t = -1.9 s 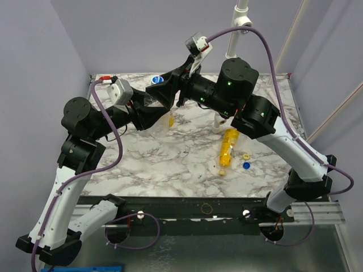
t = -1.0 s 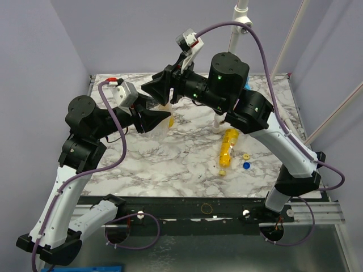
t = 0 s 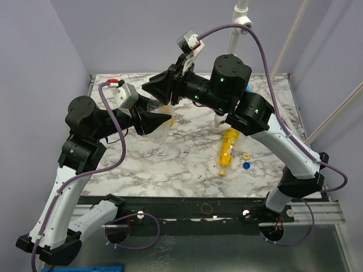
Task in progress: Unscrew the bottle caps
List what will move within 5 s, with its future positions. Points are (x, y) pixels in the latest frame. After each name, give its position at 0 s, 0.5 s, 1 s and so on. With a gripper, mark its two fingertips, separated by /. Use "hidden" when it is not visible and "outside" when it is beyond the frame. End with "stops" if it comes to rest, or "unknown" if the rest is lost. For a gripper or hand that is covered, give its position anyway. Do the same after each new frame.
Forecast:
clear plastic bottle with blue-and-white cap: (159, 118) (159, 131) (155, 151) (154, 148) (153, 128) (153, 121) (153, 117) (153, 117) (153, 116) (155, 132) (156, 149)
robot's left gripper: (166, 105)/(171, 114) (171, 116)/(172, 126) (168, 141)/(165, 153) (169, 144)/(165, 156) (166, 120)/(169, 131) (164, 109)/(168, 120) (161, 105)/(167, 114) (161, 105)/(167, 114) (162, 104)/(167, 113) (164, 105)/(169, 114) (169, 138)/(167, 151)
robot's right gripper: (143, 86)/(148, 81) (145, 101)/(148, 93) (151, 137)/(145, 127) (166, 141)/(146, 108) (168, 102)/(173, 72) (148, 100)/(159, 79) (143, 89)/(153, 78) (143, 87)/(150, 79) (142, 88)/(149, 80) (142, 88)/(147, 82) (152, 138)/(147, 128)

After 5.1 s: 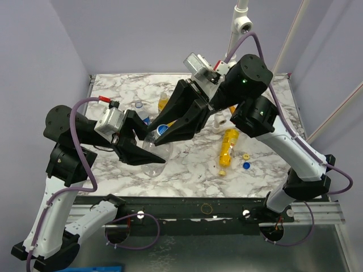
clear plastic bottle with blue-and-white cap: (157, 154) (154, 139) (150, 122) (154, 120) (153, 121) (152, 122) (156, 127) (160, 133) (161, 134) stops
robot's left gripper: (169, 144)/(165, 157) (168, 134)/(168, 146) (161, 110)/(165, 121) (162, 108)/(166, 119) (160, 105)/(163, 116) (160, 104)/(163, 126) (148, 87)/(150, 117) (162, 92)/(162, 99) (161, 95)/(160, 110) (159, 99)/(159, 106) (160, 107)/(159, 115)
robot's right gripper: (155, 144)/(149, 134) (171, 136)/(161, 94) (155, 97)/(168, 70) (175, 132)/(184, 105) (156, 145)/(159, 116) (142, 132)/(142, 125) (150, 143)/(149, 133) (154, 148)/(152, 138) (157, 147)/(156, 135) (156, 146)/(154, 135) (152, 144)/(144, 112)

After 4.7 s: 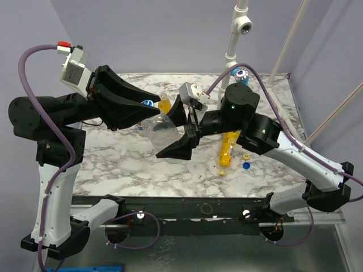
clear plastic bottle with blue-and-white cap: (162, 135) (161, 138) (160, 140) (160, 135) (161, 127) (161, 123) (162, 120) (164, 128) (167, 137) stops
robot's left gripper: (159, 100)/(158, 108) (159, 108)/(158, 116) (160, 110)/(158, 118) (160, 108)/(160, 117) (157, 95)/(159, 102) (149, 77)/(154, 81) (131, 71)/(151, 78) (155, 80)/(159, 102) (161, 96)/(157, 121) (162, 101)/(159, 118) (163, 101)/(161, 109)
robot's right gripper: (157, 153)/(153, 129) (151, 143)/(143, 114) (148, 137)/(142, 127) (149, 136)/(145, 126) (145, 124)/(143, 114) (136, 109)/(142, 99) (133, 103)/(141, 95) (156, 128)/(157, 115) (154, 131)/(152, 121) (153, 130)/(150, 120) (156, 129)/(152, 119)

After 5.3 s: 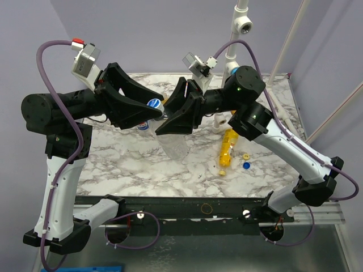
clear plastic bottle with blue-and-white cap: (167, 134) (167, 134) (167, 134) (167, 130) (166, 126) (164, 122) (162, 121) (164, 124) (163, 130) (152, 130) (148, 126)
robot's left gripper: (163, 100)/(161, 112) (162, 102)/(161, 108) (162, 101)/(161, 108) (162, 101)/(162, 108) (160, 91)/(161, 97) (154, 80)/(157, 85) (133, 65)/(153, 79) (140, 84)/(153, 110) (161, 115)/(163, 143) (161, 126)/(159, 147) (160, 121)/(162, 140)
robot's right gripper: (155, 128)/(151, 118) (155, 128)/(150, 119) (155, 128)/(150, 118) (155, 127)/(150, 118) (151, 118)/(149, 110) (138, 110)/(143, 99) (132, 101)/(142, 93) (176, 113)/(184, 101) (154, 133)/(159, 119) (137, 137)/(141, 122) (133, 118)/(150, 86)

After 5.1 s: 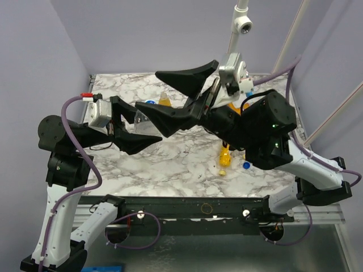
clear plastic bottle with blue-and-white cap: (147, 125) (146, 122) (145, 121) (146, 121) (146, 121) (146, 120) (147, 140) (148, 155) (147, 137) (147, 119) (150, 137)
robot's left gripper: (160, 117)/(162, 135) (157, 110)/(162, 127) (156, 110)/(162, 125) (155, 107)/(162, 123) (156, 107)/(162, 122) (157, 110)/(162, 125) (161, 132)/(159, 149) (160, 150)/(153, 166) (161, 120)/(164, 136) (155, 110)/(160, 124) (163, 120)/(164, 135)
robot's right gripper: (136, 104)/(154, 75) (126, 110)/(141, 94) (131, 107)/(145, 92) (137, 104)/(151, 89) (139, 100)/(150, 89) (145, 92)/(147, 90) (157, 127)/(157, 120) (161, 150)/(158, 132) (140, 113)/(154, 82) (142, 96)/(148, 90) (140, 110)/(143, 100)

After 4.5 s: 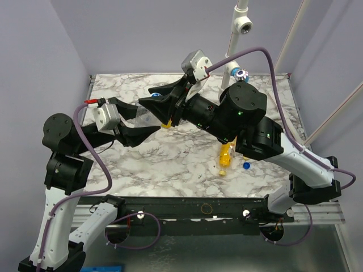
clear plastic bottle with blue-and-white cap: (147, 118) (150, 137) (150, 151) (152, 150) (151, 149) (170, 154) (187, 159) (187, 160) (189, 162) (191, 165) (190, 167)
robot's left gripper: (155, 110)/(160, 124) (163, 120)/(164, 135) (159, 150)/(153, 167) (161, 145)/(157, 161) (163, 144)/(159, 160) (158, 124)/(164, 151) (141, 126)/(156, 143) (137, 126)/(154, 144) stops
robot's right gripper: (142, 97)/(148, 90) (140, 109)/(144, 99) (152, 162)/(146, 149) (175, 175)/(162, 132) (151, 155)/(150, 124) (160, 138)/(165, 128) (177, 143)/(183, 138) (165, 140)/(173, 133) (167, 147)/(177, 139) (199, 157)/(218, 155) (218, 162)/(238, 165)

